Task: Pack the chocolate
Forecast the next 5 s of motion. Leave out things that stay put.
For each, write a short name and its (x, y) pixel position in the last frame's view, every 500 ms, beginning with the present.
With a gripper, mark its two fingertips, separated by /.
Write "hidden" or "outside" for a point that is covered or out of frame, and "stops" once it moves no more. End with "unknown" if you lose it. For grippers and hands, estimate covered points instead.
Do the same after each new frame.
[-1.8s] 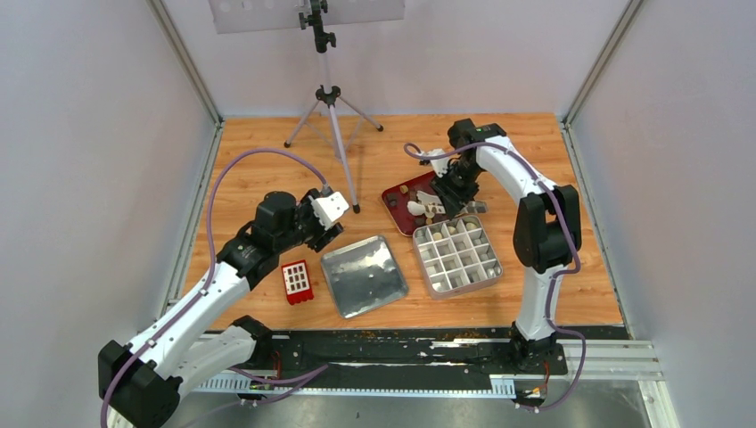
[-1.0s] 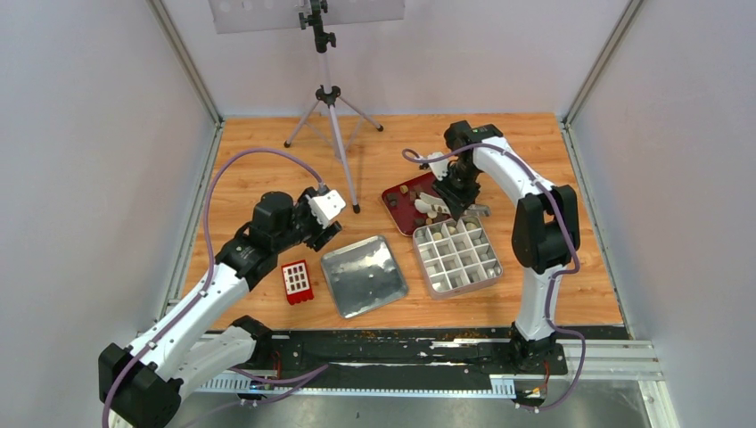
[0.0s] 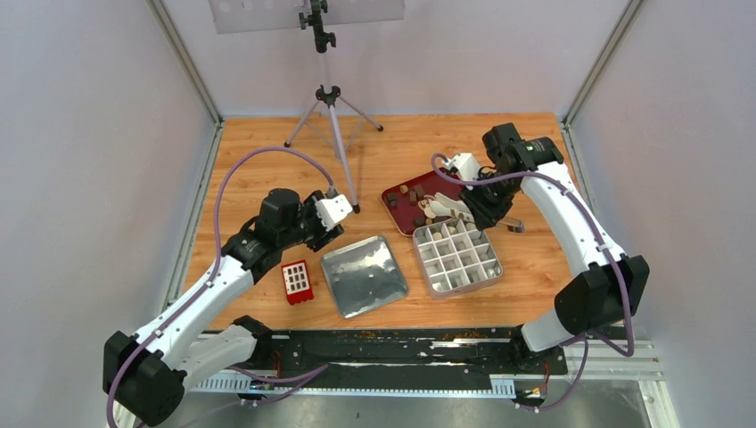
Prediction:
metal tongs with white tips: (476, 216) (469, 223) (464, 227) (466, 216) (466, 194) (463, 198) (462, 206) (459, 206) (457, 210) (458, 204) (465, 222)
white chocolate: (432, 210) (427, 221) (423, 229) (422, 234) stops
robot's right gripper: (479, 228)/(483, 223) (475, 236)/(478, 231) (466, 240)/(470, 233) (466, 235)/(470, 229) (470, 206)/(475, 201) (460, 209)/(465, 203) (464, 222)/(471, 215) (466, 220)/(472, 213) (462, 223)/(468, 217) (465, 218)/(469, 213) (473, 230)/(477, 226)

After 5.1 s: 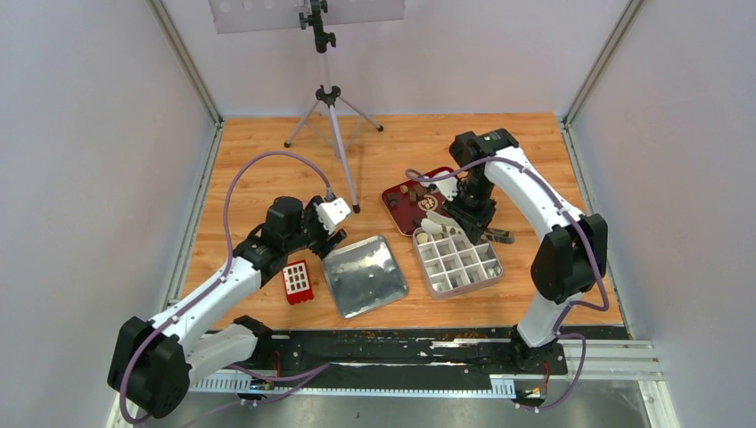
metal tongs with white tips: (468, 231) (466, 239) (466, 231) (473, 213) (480, 209) (480, 206) (481, 215) (482, 241) (482, 240) (478, 215) (476, 202)
white chocolate: (429, 226) (427, 240) (427, 250) stops
white chocolate: hidden hidden hidden hidden (451, 210) (449, 202) (445, 208) (443, 236) (444, 246) stops
robot's right gripper: (473, 242)/(476, 238) (470, 257)/(473, 252) (470, 254)/(474, 249) (483, 221)/(488, 215) (488, 221)/(495, 214) (487, 214)/(490, 210) (486, 242)/(489, 238) (488, 255)/(491, 250) (487, 259)/(493, 251) (485, 222)/(492, 215) (481, 213)/(489, 206)

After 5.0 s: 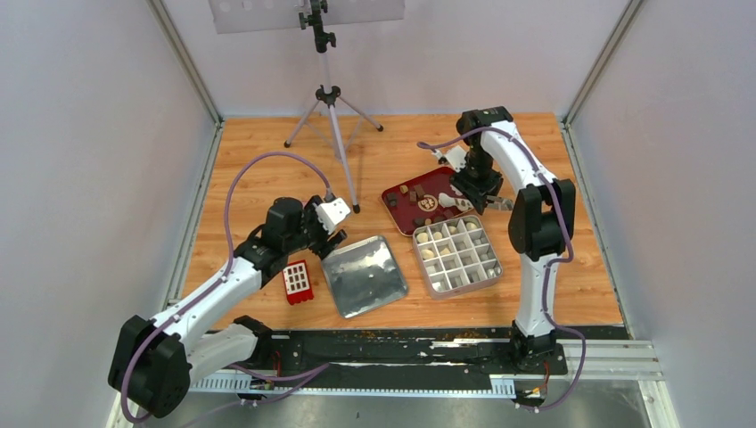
metal tongs with white tips: (476, 202) (476, 206) (492, 217) (498, 236) (498, 242) (501, 256) (506, 267) stops
white chocolate: (444, 202) (446, 203) (457, 209) (461, 230) (461, 240) stops
robot's left gripper: (327, 217)/(342, 238) (325, 217)/(340, 238) (325, 216)/(341, 237) (326, 218)/(342, 238) (326, 219)/(342, 239) (327, 219)/(342, 240) (328, 217)/(343, 238) (336, 211)/(350, 232) (337, 205)/(350, 228) (340, 201)/(353, 223) (349, 200)/(359, 223)
robot's right gripper: (481, 213)/(489, 206) (480, 215)/(483, 212) (497, 229)/(501, 225) (502, 251)/(507, 245) (503, 257)/(509, 249) (495, 227)/(502, 220) (520, 225)/(532, 219) (505, 280)/(518, 277) (502, 284)/(513, 284) (512, 261)/(518, 260) (508, 255)/(514, 255)

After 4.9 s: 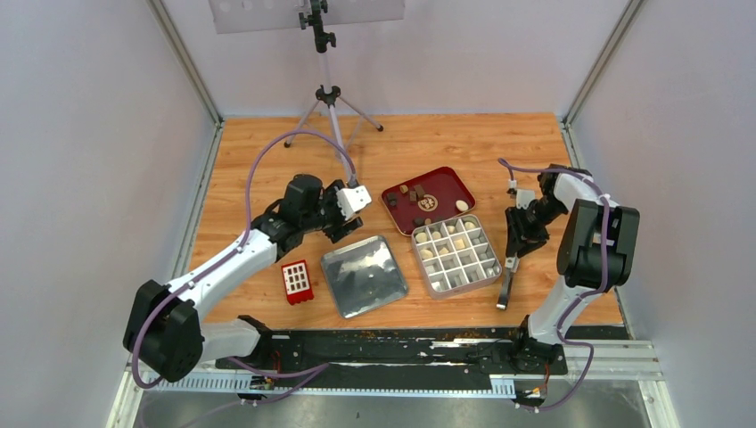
metal tongs with white tips: (512, 266) (511, 268) (508, 266) (493, 246) (478, 226) (463, 211) (448, 208) (444, 212) (439, 216) (439, 224) (437, 229)
robot's left gripper: (345, 203)/(356, 225) (357, 193)/(366, 218) (364, 196)/(370, 222) (361, 198)/(367, 223) (382, 181)/(379, 209) (416, 185)/(408, 209) (416, 197)/(409, 216) (418, 186)/(408, 205) (423, 197)/(412, 206) (429, 197)/(416, 207) (430, 200)/(420, 208)
robot's right gripper: (508, 255)/(516, 255) (512, 250)/(514, 250) (524, 253)/(535, 254) (521, 263)/(524, 263) (523, 224)/(525, 224) (455, 197)/(456, 196) (437, 197)/(438, 196) (433, 201)/(434, 199) (430, 206)/(431, 205) (431, 215)/(432, 214) (435, 215)/(436, 214)

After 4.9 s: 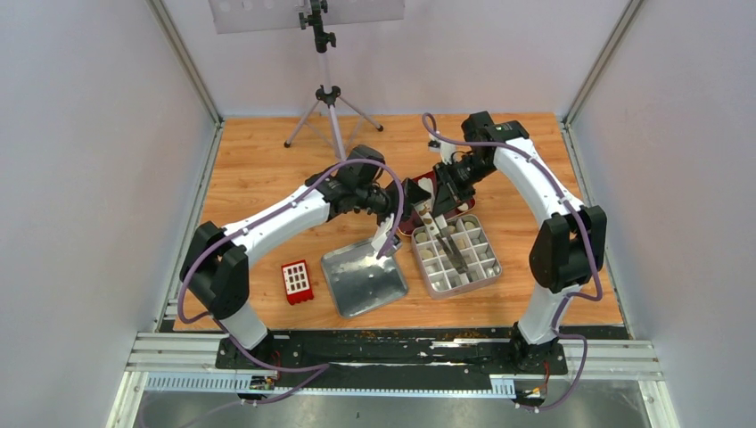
metal tongs with white tips: (439, 231) (422, 220) (407, 210) (402, 203) (404, 204) (404, 205) (408, 207) stops
robot's left gripper: (430, 200)/(420, 208) (425, 207)/(414, 216) (414, 189)/(413, 193) (397, 191)/(396, 202) (394, 190)/(395, 200) (388, 202)/(389, 210) (378, 215)/(378, 216) (376, 214)/(376, 214) (385, 215)/(385, 215) (387, 216)/(387, 216) (390, 210)/(389, 216)
robot's right gripper: (435, 215)/(436, 214) (435, 211)/(443, 209) (448, 206)/(459, 202) (451, 193)/(462, 185) (455, 197)/(466, 188) (457, 203)/(469, 193) (457, 203)/(469, 194) (454, 194)/(464, 178) (430, 213)/(433, 190) (426, 224)/(426, 203) (430, 223)/(433, 204)

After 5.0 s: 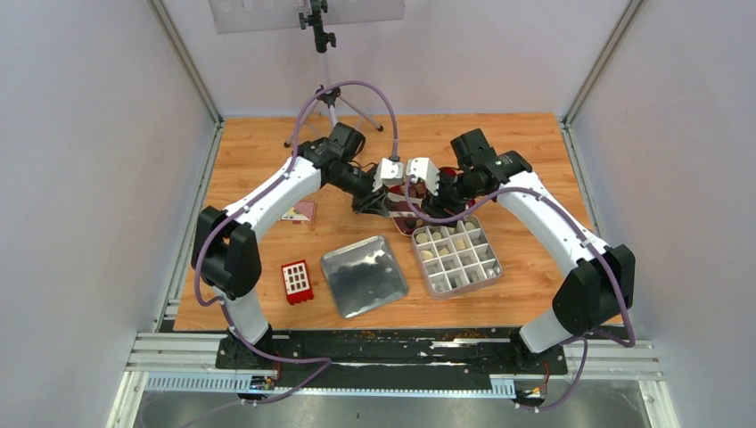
metal tongs with white tips: (411, 206) (458, 196) (471, 196) (463, 189) (454, 190) (449, 197) stops
robot's left gripper: (390, 210)/(389, 216) (365, 203)/(367, 213) (363, 212)/(365, 221) (364, 209)/(366, 219) (417, 188)/(416, 208) (423, 187)/(422, 196) (422, 189)/(422, 198) (423, 190)/(422, 199) (402, 189)/(403, 203) (427, 183)/(426, 200) (428, 189)/(427, 198)
robot's right gripper: (431, 223)/(434, 204) (458, 207)/(467, 193) (475, 201)/(487, 190) (468, 199)/(479, 189) (438, 199)/(444, 189) (438, 199)/(441, 195) (433, 205)/(441, 199) (432, 207)/(437, 203) (437, 209)/(442, 205) stops

